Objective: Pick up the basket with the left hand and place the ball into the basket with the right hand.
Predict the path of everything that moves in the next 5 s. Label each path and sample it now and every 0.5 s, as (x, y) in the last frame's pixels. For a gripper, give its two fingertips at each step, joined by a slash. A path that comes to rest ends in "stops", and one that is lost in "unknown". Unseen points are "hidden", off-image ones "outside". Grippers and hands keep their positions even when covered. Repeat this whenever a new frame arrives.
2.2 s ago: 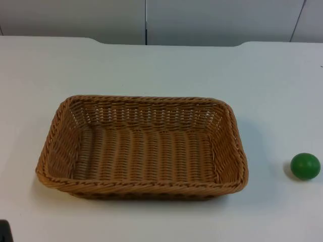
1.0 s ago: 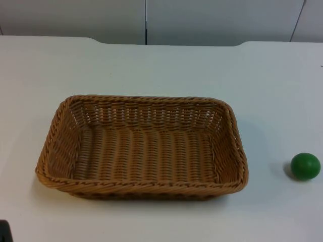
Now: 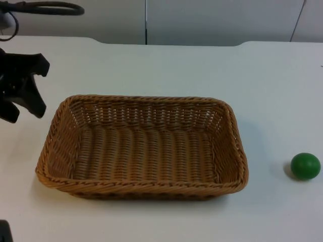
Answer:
brown wicker basket: (142, 147) (142, 147) (142, 147) (140, 153) (142, 133) (140, 115) (137, 97) (137, 93) (137, 93) (136, 91) (131, 82)
left gripper: (41, 116)/(14, 122) (71, 122)/(40, 124) (70, 150)/(41, 151) (68, 152)/(48, 146) (70, 131)/(50, 125) (66, 118)/(46, 112) (62, 104)/(41, 98) (61, 101)/(40, 95) (61, 101)/(40, 95) (61, 100)/(40, 94) (58, 91)/(39, 87)

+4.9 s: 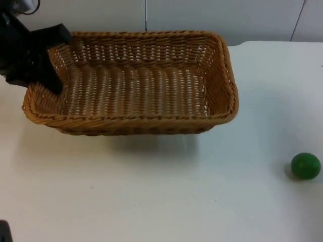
brown wicker basket: (132, 84) (127, 74) (122, 64) (124, 77) (124, 81) (125, 85) (125, 87) stops
left gripper: (59, 93)/(39, 88) (55, 84)/(37, 80) (52, 75)/(35, 72) (53, 85)/(34, 81) (53, 88)/(34, 83) (53, 91)/(33, 86) (53, 93)/(33, 87) stops
right gripper: outside outside outside (317, 109)/(322, 107) (301, 132)/(322, 129) (285, 154)/(322, 151) (285, 165)/(322, 162) (288, 171)/(322, 168) (286, 177)/(322, 174) (285, 181)/(322, 179) (285, 174)/(318, 172)

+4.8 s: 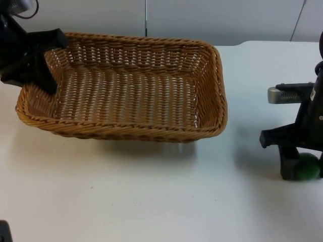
brown wicker basket: (125, 88) (125, 88) (125, 88) (125, 87) (124, 83) (128, 83) (130, 87) (130, 88) (131, 89) (131, 91) (139, 102)
green ball: (305, 166) (299, 155) (281, 35) (211, 29) (151, 49) (137, 54) (130, 75) (138, 99) (135, 111) (133, 114) (140, 125)
left gripper: (53, 94)/(33, 88) (53, 94)/(33, 88) (53, 94)/(33, 88) (53, 93)/(33, 87) (53, 90)/(34, 85) (57, 91)/(37, 86) (58, 96)/(38, 90) (58, 96)/(38, 91) (58, 97)/(38, 91) (59, 98)/(39, 92) (67, 108)/(48, 102)
right gripper: (286, 179)/(321, 177) (284, 167)/(313, 164) (262, 46)/(292, 47) (191, 37)/(219, 41) (132, 56)/(159, 62) (117, 61)/(145, 67) (108, 77)/(137, 83) (113, 80)/(148, 86) (121, 50)/(157, 54) outside outside

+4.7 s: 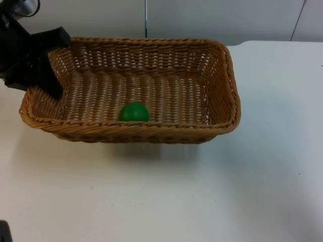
brown wicker basket: (131, 91) (144, 109) (154, 124) (156, 129) (157, 131) stops
green ball: (134, 115) (144, 132) (152, 147) (154, 150) (156, 151) stops
left gripper: (59, 98)/(39, 92) (73, 114)/(53, 108) (85, 127)/(66, 122) (90, 132)/(66, 129) (103, 110)/(69, 116) outside outside outside outside outside outside

